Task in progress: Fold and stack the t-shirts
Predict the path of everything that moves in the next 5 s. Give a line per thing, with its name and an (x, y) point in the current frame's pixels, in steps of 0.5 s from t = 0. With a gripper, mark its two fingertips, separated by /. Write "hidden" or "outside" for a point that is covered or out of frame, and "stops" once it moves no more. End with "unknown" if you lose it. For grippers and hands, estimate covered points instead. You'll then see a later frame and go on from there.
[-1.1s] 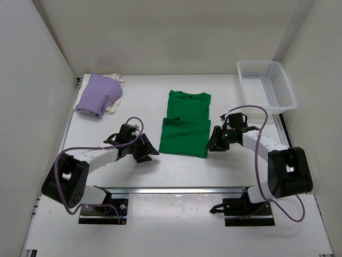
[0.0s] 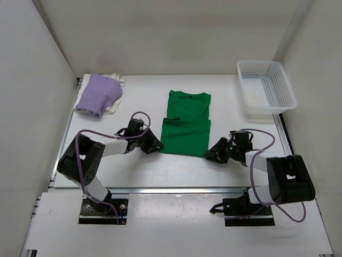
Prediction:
green t-shirt: (186, 124) (186, 124) (186, 124) (179, 139) (180, 129) (178, 122) (177, 120) (175, 118) (172, 120) (171, 121) (176, 120)
robot's left gripper: (158, 150)/(163, 145) (157, 151)/(161, 148) (161, 151)/(161, 151) (152, 168)/(152, 168) (155, 121)/(155, 121) (150, 110)/(150, 110) (140, 105)/(145, 101) (171, 124)/(173, 123) (164, 133)/(167, 130) (143, 128)/(154, 118) (154, 123)/(163, 116)
robot's right gripper: (205, 154)/(206, 157) (205, 155)/(206, 156) (206, 156)/(206, 156) (207, 170)/(207, 170) (206, 119)/(206, 119) (197, 101)/(197, 101) (198, 94)/(201, 95) (194, 106)/(194, 106) (189, 125)/(189, 125) (189, 109)/(194, 112) (203, 118)/(208, 120)

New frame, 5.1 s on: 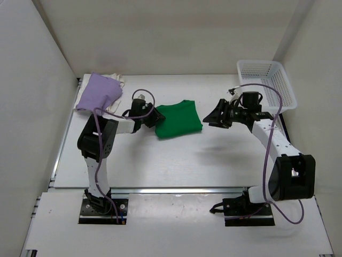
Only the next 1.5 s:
green t-shirt: (178, 119) (141, 88) (111, 75) (100, 87)
robot's left gripper: (160, 122)/(165, 118) (162, 84)/(162, 83) (86, 84)/(87, 82) (77, 111)/(81, 94)
robot's right gripper: (204, 120)/(208, 123) (207, 124)/(211, 127) (205, 126)/(209, 128) (202, 134)/(207, 137)

